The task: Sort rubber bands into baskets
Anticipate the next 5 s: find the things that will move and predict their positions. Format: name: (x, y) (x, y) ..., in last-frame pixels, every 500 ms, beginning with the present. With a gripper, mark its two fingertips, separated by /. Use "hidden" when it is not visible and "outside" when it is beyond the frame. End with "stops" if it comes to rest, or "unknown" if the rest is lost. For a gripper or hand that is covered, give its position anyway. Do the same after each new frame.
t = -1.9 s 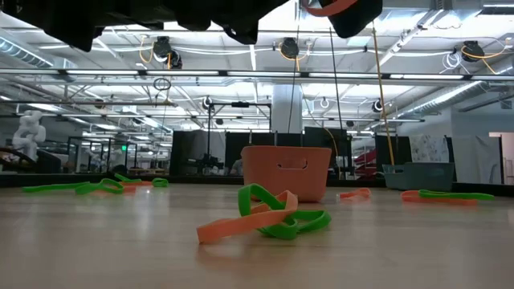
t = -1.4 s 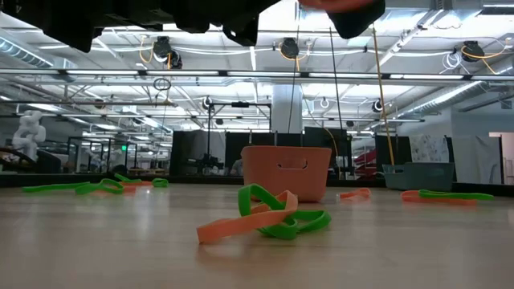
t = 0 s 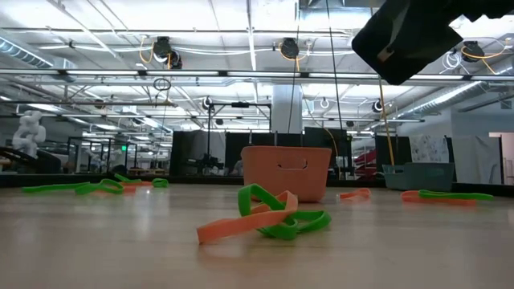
orange rubber band: (438, 198) (438, 198) (438, 198) (438, 198) (438, 198) (437, 199) (421, 193) (360, 161) (328, 26) (346, 19) (322, 22)
robot's left gripper: outside outside outside (131, 24)/(123, 21) (199, 77)/(191, 72) (190, 72)/(179, 66) (190, 72)/(180, 66) (191, 72)/(180, 65) (262, 40)/(256, 30) (312, 22)/outside (321, 21)/outside
robot's right gripper: (454, 0)/(399, 50) (454, 0)/(399, 50) outside/(402, 52) outside/(505, 114) (409, 155)/(409, 157) (411, 198)/(412, 197) (384, 194)/(384, 194) (347, 143)/(347, 143) (325, 1)/(325, 1) outside outside

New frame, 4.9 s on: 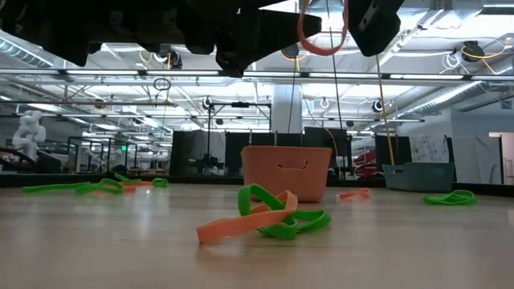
orange rubber band: (323, 20) (320, 32) (252, 38) (183, 34) hidden hidden hidden hidden hidden hidden hidden
orange rubber band: (113, 190) (113, 190) (113, 190) (113, 190) (113, 190) (113, 190) (113, 190) (113, 190) (113, 190) (113, 190) (123, 184)
robot's left gripper: (321, 21)/outside (322, 13)/(323, 2) (309, 32)/(309, 32) (53, 54)/(52, 53) outside outside outside (110, 136)/(107, 138) (115, 170)/(113, 171) (101, 190)/(97, 192) (105, 191)/(104, 191)
robot's right gripper: outside outside outside/(299, 12) outside/(311, 8) outside/(311, 9) outside/(310, 10) outside/(307, 12) (325, 9)/(307, 39) (312, 37)/(301, 58) stops

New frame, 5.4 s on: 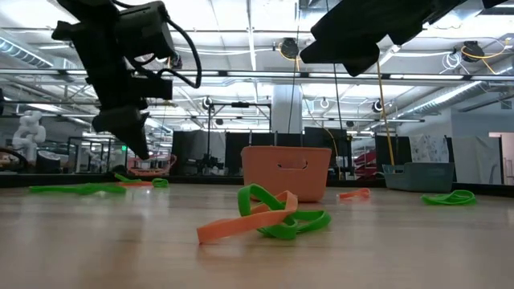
orange rubber band: (151, 165) (97, 144) hidden hidden hidden hidden hidden hidden hidden hidden hidden
orange rubber band: (248, 218) (248, 218) (248, 218) (248, 218) (249, 223) (245, 218) (225, 173) (226, 100) (238, 112) (244, 122) (247, 125)
green rubber band: (268, 211) (268, 211) (268, 211) (268, 211) (268, 213) (267, 209) (262, 183) (256, 106) (267, 116) (272, 122) (274, 125)
green rubber band: (296, 222) (296, 222) (296, 222) (296, 222) (296, 222) (292, 217) (265, 189) (210, 215) stops
robot's left gripper: (146, 158)/(146, 158) (103, 131)/(103, 131) outside outside outside outside outside (53, 15)/outside (185, 138)/(182, 117) (195, 130)/(189, 107) (209, 126)/(205, 103)
robot's right gripper: (313, 37)/(302, 59) (312, 37)/(302, 58) (301, 81)/(292, 98) (248, 147)/(237, 145) (230, 182)/(214, 175) (239, 242)/(224, 227) (195, 151)/(195, 151) (197, 75)/(197, 75) (209, 89)/(209, 89) (219, 104)/(219, 104) (219, 104)/(219, 104)

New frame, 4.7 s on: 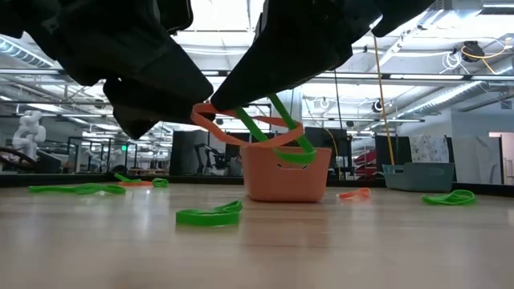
orange rubber band: (247, 125) (247, 127) (232, 143) (161, 107) (58, 31) hidden hidden hidden hidden hidden hidden
green rubber band: (274, 125) (274, 126) (239, 164) (215, 191) (215, 197) stops
orange rubber band: (355, 193) (355, 193) (355, 193) (355, 193) (355, 193) (355, 193) (355, 193) (355, 193) (355, 193) (355, 193) (357, 183)
robot's left gripper: (212, 120)/(208, 96) (209, 129)/(205, 108) (212, 122)/(212, 121) (208, 82)/(208, 81) outside outside outside outside (24, 57)/(2, 44) (151, 37)/(137, 28) (163, 28)/(151, 16)
robot's right gripper: (219, 104)/(219, 104) (219, 104)/(219, 104) (220, 103)/(220, 105) (278, 154)/(267, 150) (290, 155)/(278, 151) (292, 155)/(279, 152) (312, 121)/(295, 128) (420, 62)/(396, 75) (384, 162)/(377, 155) (362, 191)/(363, 188) (354, 188)/(354, 188)

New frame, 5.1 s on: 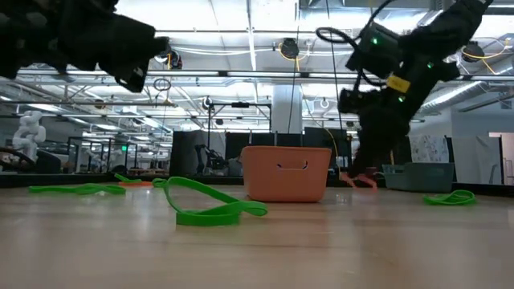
orange rubber band: (357, 180) (325, 84) (323, 77) (316, 81) (310, 84) (306, 88) (287, 108) (53, 55) hidden hidden hidden
robot's left gripper: (164, 42)/(152, 30) (234, 29)/(231, 11) (297, 75)/(299, 58) (307, 86)/(310, 69) (307, 82)/(310, 66) (306, 83)/(308, 74) (302, 90)/(302, 90) (51, 27)/(51, 26) outside outside outside
robot's right gripper: (350, 179)/(350, 179) (311, 83)/(311, 83) (302, 75)/(302, 75) (291, 76)/(291, 76) (292, 82)/(292, 82) (291, 79)/(291, 79) (292, 77)/(293, 81) (304, 67)/(300, 79) (305, 70)/(301, 82) stops

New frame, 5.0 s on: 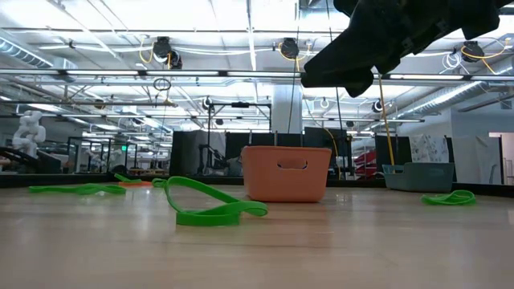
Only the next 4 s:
robot's left gripper: outside outside outside outside outside outside outside outside (139, 54)/(122, 46)
robot's right gripper: (305, 72)/(302, 83) (305, 72)/(302, 83) (307, 75)/(304, 86) (310, 81)/(306, 91) (313, 87)/(309, 98) (313, 87)/(310, 98) (314, 89)/(311, 100) (348, 44)/(339, 66) outside

